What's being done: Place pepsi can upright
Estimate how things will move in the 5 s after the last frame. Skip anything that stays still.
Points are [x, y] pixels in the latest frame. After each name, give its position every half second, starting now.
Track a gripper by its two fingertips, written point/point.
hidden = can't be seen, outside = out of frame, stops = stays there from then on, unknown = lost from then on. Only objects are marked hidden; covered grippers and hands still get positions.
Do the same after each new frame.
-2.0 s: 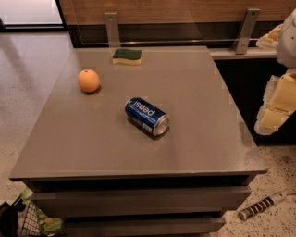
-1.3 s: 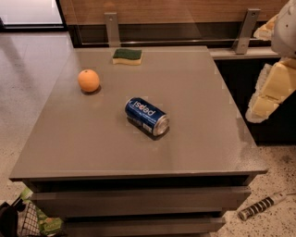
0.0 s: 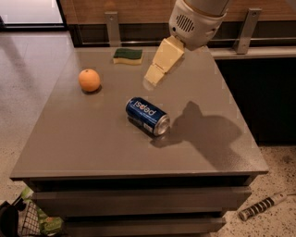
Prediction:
robot gripper with cream fingers: [148, 87]/[200, 50] [133, 82]/[186, 51] [133, 87]/[184, 57] [132, 95]/[181, 65] [130, 102]/[180, 71] [127, 110]/[177, 78] [121, 119]/[170, 89] [123, 124]/[173, 95] [130, 127]/[164, 108] [139, 124]/[156, 109] [138, 124]/[155, 109]

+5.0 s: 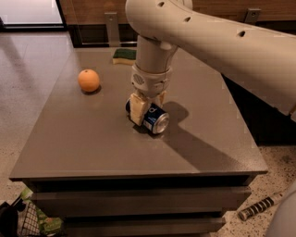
blue Pepsi can: [148, 115] [146, 113] [147, 102] [151, 90] [160, 84] [167, 83] [167, 80] [161, 81] [157, 87] [155, 95] [149, 101]
robot gripper with cream fingers: [138, 124]/[155, 109] [137, 122]/[154, 107] [137, 111]/[154, 96] [141, 99]/[157, 84] [149, 94]/[162, 79] [157, 93]/[166, 76] [157, 90]/[165, 73] [151, 91]/[159, 73] [148, 96]/[156, 77] [146, 104]/[155, 85] [140, 111]/[149, 90]

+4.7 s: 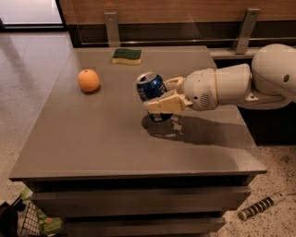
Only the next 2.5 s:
blue Pepsi can: [154, 97] [146, 103] [141, 108] [143, 112] stops
robot gripper with cream fingers: [145, 106]/[154, 87] [137, 113]/[146, 92] [132, 119]/[142, 97] [133, 121]/[143, 101] stops

